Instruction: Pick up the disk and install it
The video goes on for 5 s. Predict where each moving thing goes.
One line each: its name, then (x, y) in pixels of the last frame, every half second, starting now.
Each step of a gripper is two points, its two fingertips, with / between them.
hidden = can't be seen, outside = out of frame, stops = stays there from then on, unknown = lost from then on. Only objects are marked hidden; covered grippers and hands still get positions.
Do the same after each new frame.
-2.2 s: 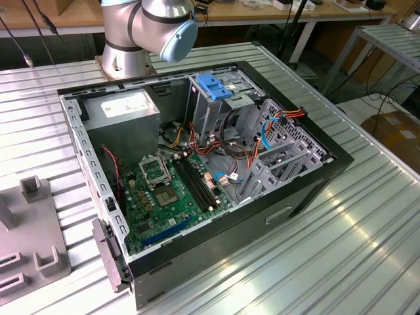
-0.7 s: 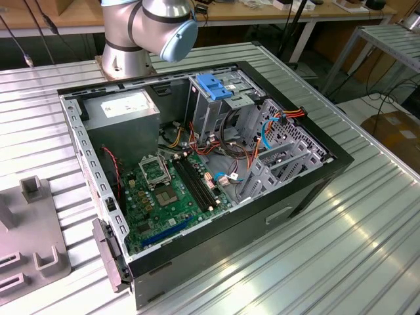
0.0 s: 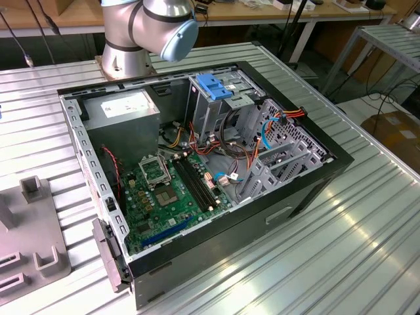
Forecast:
hard disk in blue caddy: hidden hidden (3, 98) (4, 95) (4, 94) (5, 91) (6, 87) (7, 85) (7, 82) (8, 79) (9, 76)

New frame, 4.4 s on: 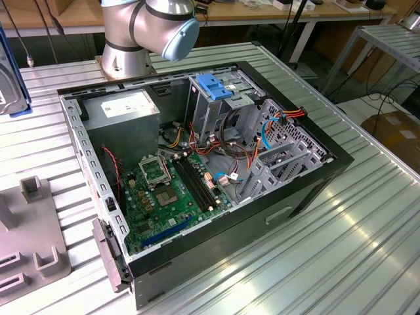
hard disk in blue caddy: (8, 80) (9, 77) (10, 74) (11, 70) (12, 67) (14, 64) (17, 63) (31, 62) (48, 62) (64, 63) (81, 63)
gripper: outside outside outside outside outside outside outside outside (10, 38)/(13, 50) (37, 36)/(42, 48) (59, 35)/(65, 46)

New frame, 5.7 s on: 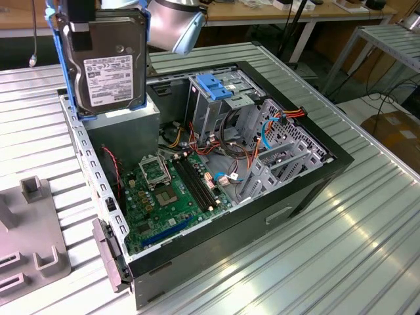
hard disk in blue caddy: (104, 64) (123, 64) (139, 65) (154, 66) (154, 66) (154, 66) (155, 66) (158, 70) (163, 77) (167, 84) (181, 85)
gripper: (80, 40)/(86, 52) (100, 41)/(106, 52) (120, 41)/(127, 52) (131, 43)/(139, 54) (133, 44)/(140, 55) (133, 44)/(140, 54) (133, 44)/(140, 54) (135, 46)/(142, 57) (140, 53)/(147, 64) (146, 62)/(155, 74) (162, 64)/(171, 75)

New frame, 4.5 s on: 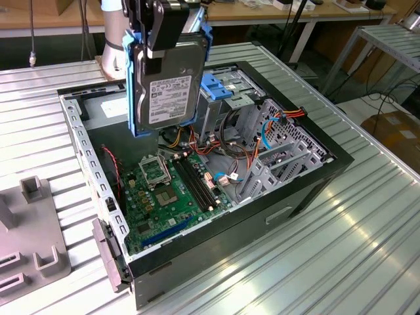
hard disk in blue caddy: (167, 84) (181, 85) (195, 84) (207, 83) (213, 85) (219, 88) (226, 91) (232, 94) (239, 99) (246, 105) (252, 108)
gripper: (146, 62)/(155, 74) (162, 64)/(171, 75) (179, 62)/(188, 73) (190, 61)/(200, 72) (197, 68)/(207, 79) (203, 69)/(213, 80) (210, 68)/(220, 79) (215, 73)/(226, 84) (221, 79)/(232, 90) (229, 85)/(241, 97) (239, 86)/(251, 98)

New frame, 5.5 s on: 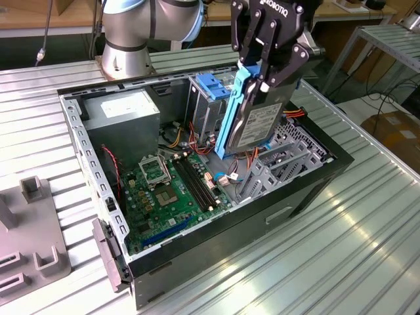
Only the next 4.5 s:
hard disk in blue caddy: (259, 112) (266, 112) (273, 113) (280, 113) (287, 112) (292, 113) (293, 114) (294, 115) stops
gripper: (244, 89)/(256, 100) (253, 91)/(265, 103) (263, 91)/(275, 103) (272, 90)/(284, 102) (281, 90)/(294, 101) (286, 90)/(298, 101) (286, 91)/(298, 102) (288, 92)/(300, 102) (290, 93)/(302, 104) (292, 96)/(304, 107)

